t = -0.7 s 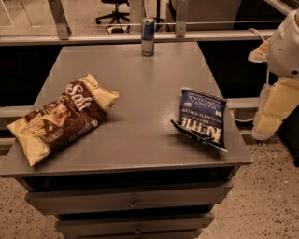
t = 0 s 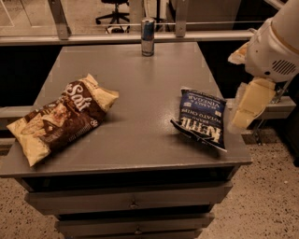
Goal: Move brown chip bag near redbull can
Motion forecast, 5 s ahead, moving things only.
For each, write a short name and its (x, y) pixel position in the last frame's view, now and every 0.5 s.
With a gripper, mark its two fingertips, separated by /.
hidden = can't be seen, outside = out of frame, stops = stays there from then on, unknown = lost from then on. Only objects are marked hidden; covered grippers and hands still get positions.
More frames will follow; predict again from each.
brown chip bag: (63, 118) (63, 118) (63, 118) (63, 118) (63, 118) (63, 118) (63, 118) (62, 117) (62, 113) (100, 93) (146, 78)
robot gripper: (234, 130)/(230, 59) (207, 125)/(209, 60) (181, 120)/(188, 61) (154, 116)/(165, 62) (126, 113)/(139, 63) (92, 113)/(110, 67) (77, 113)/(93, 77) (72, 110)/(84, 88) (81, 102)/(85, 92) (114, 81)/(118, 75) (157, 64)/(160, 58)

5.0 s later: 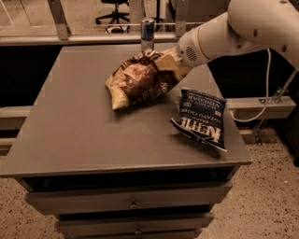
brown chip bag: (146, 78) (144, 78) (163, 67) (189, 52) (208, 40) (202, 35) (189, 33) (181, 36) (177, 39) (175, 42) (177, 43)
robot gripper: (157, 64)/(160, 58) (155, 64)/(158, 59) (173, 53)/(176, 48) (198, 38)/(201, 34) (219, 27)/(221, 23) (214, 23)/(216, 19) (202, 22)/(204, 18) (192, 24)/(195, 20) (188, 28)/(190, 23) (186, 32)/(190, 26) (188, 39)/(195, 28)

